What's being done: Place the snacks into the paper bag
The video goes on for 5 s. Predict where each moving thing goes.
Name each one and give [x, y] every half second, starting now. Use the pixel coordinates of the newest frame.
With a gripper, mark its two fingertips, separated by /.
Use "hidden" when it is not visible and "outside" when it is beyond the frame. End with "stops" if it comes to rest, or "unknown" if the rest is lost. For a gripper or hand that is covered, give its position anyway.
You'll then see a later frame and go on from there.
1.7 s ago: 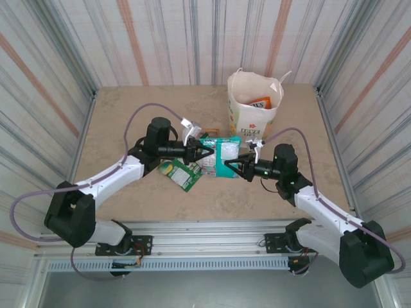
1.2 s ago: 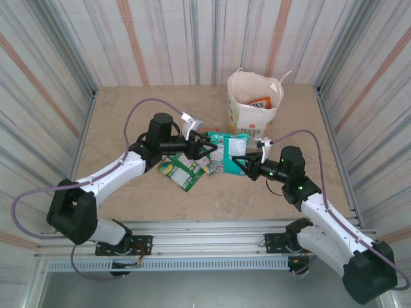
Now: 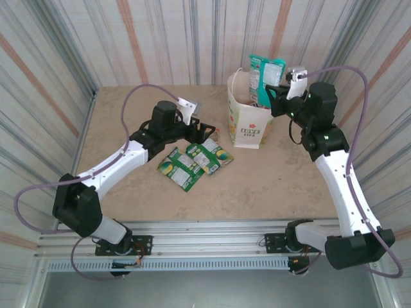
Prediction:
teal snack pouch: [265, 81] [264, 80] [261, 97] hidden [261, 105] stops
robot's left gripper: [199, 122]/[214, 129] [200, 121]/[215, 128] [200, 119]/[215, 126] [195, 124]/[210, 130] [171, 145]/[187, 143] [156, 163]/[170, 156] [152, 170]/[164, 162] [159, 162]/[170, 157] [168, 164]/[175, 161] [175, 162]/[176, 162] [169, 154]/[171, 154]
robot's right gripper: [267, 88]/[272, 87] [266, 81]/[271, 81] [257, 86]/[268, 86] [257, 91]/[270, 89] [226, 143]/[237, 139] [206, 166]/[218, 160] [187, 170]/[197, 164] [188, 177]/[195, 172] [188, 178]/[195, 174] [188, 177]/[196, 171] [189, 166]/[200, 158]

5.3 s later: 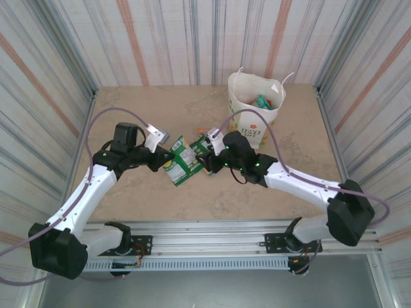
green snack pouch: [182, 161] [195, 167] [201, 163] [208, 156] [231, 140] [261, 108] [286, 78] [274, 78] [266, 83] [259, 89] [255, 100]
robot's left gripper: [173, 156]/[174, 156] [185, 162]/[186, 163] [190, 156]/[191, 157] [191, 148]/[193, 152] [194, 124]/[203, 136] [209, 110]/[219, 122] [226, 102]/[236, 114] [225, 91]/[239, 99] [235, 83]/[238, 84] [236, 85]/[236, 85] [236, 87]/[236, 87]
robot's right gripper: [197, 157]/[208, 149] [200, 165]/[209, 154] [203, 169]/[206, 163] [207, 163]/[208, 161] [234, 147]/[236, 145] [269, 112]/[271, 110] [285, 88]/[288, 87] [274, 84]/[277, 84] [261, 89]/[263, 89] [258, 96]/[260, 96] [253, 99]/[263, 98]

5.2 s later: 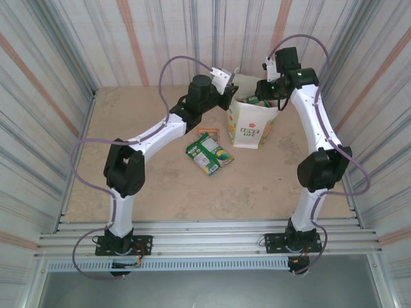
green snack pouch: [209, 154] [209, 154] [209, 154] [209, 154] [209, 154] [209, 154] [209, 154] [208, 152] [212, 152] [220, 155] [222, 157]
robot's left gripper: [233, 85]/[237, 88] [216, 77]/[232, 86] [188, 114]/[202, 117] [178, 144]/[190, 141] [178, 153]/[189, 148] [182, 153]/[192, 148] [191, 152]/[198, 148] [197, 151]/[199, 151] [201, 146]/[203, 146] [209, 148]/[210, 150] [212, 151]/[212, 154]
robot's right gripper: [256, 95]/[267, 94] [254, 96]/[267, 94] [243, 135]/[253, 133] [228, 161]/[237, 160] [217, 161]/[226, 160] [216, 165]/[224, 164] [216, 167]/[223, 166] [214, 165]/[222, 165] [218, 152]/[228, 148] [232, 152]/[243, 143] [235, 159]/[244, 147]

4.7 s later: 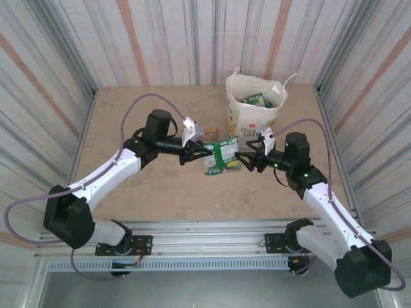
green snack pouch: [222, 156] [223, 157] [224, 157] [225, 156] [231, 149] [242, 128] [254, 103] [267, 78] [262, 78] [253, 86] [247, 87]
robot's left gripper: [211, 150]/[211, 153] [213, 151]/[213, 154] [214, 150]/[214, 153] [215, 148]/[215, 152] [215, 137]/[217, 144] [212, 106]/[222, 118] [217, 85]/[230, 91] [226, 84]/[238, 88] [236, 87]/[236, 87] [236, 90]/[236, 90] [236, 91]/[236, 91]
robot's right gripper: [236, 154]/[246, 144] [234, 163]/[242, 151] [232, 166]/[236, 154] [231, 164]/[234, 156] [236, 158]/[238, 155] [254, 136]/[256, 134] [276, 98]/[279, 98] [272, 83]/[275, 83] [262, 90]/[265, 90] [254, 95]/[257, 95] [248, 97]/[251, 98]

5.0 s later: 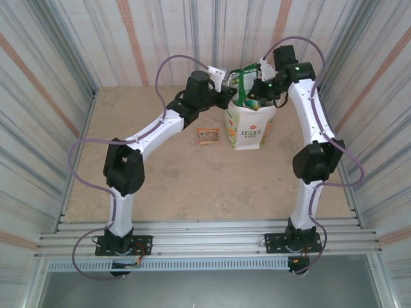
green snack pouch: [247, 87] [245, 86] [250, 92] [246, 96] [246, 101] stops
robot's left gripper: [236, 91]/[236, 91] [236, 91]/[236, 91] [235, 91]/[235, 91] [236, 91]/[236, 91] [236, 91]/[236, 91] [231, 89]/[238, 92] [215, 85]/[228, 90] [190, 117]/[201, 118] [191, 136]/[201, 135] [196, 131]/[206, 130] [196, 130]/[205, 129]
robot's right gripper: [248, 97]/[251, 98] [247, 97]/[249, 97] [252, 105]/[255, 105] [251, 109]/[254, 109] [247, 110]/[254, 111] [256, 98]/[268, 98] [260, 105]/[273, 105] [251, 136]/[260, 136] [242, 151]/[250, 151] stops

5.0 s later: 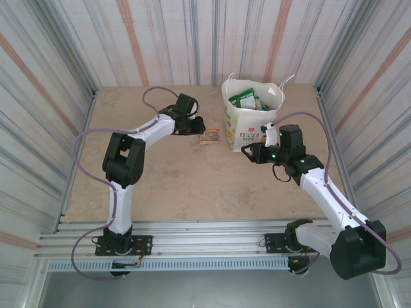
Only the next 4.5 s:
small orange snack packet: [209, 136] [209, 136] [209, 137] [205, 138] [206, 135] [213, 140] [218, 140] [221, 139] [225, 137] [232, 130]
robot's left gripper: [196, 130]/[205, 129] [196, 135]/[203, 135] [200, 135]/[202, 135] [198, 134]/[198, 134] [195, 130]/[196, 130] [202, 136]/[202, 136] [208, 135]/[209, 135] [214, 135]/[214, 136] [216, 133]/[216, 133] [216, 129]/[217, 130]
robot's right gripper: [242, 150]/[250, 149] [242, 150]/[250, 150] [242, 150]/[250, 150] [243, 148]/[252, 147] [241, 146]/[249, 144] [236, 143]/[243, 141] [234, 140]/[240, 137] [233, 140]/[239, 136] [234, 139]/[240, 136] [234, 137]/[234, 137]

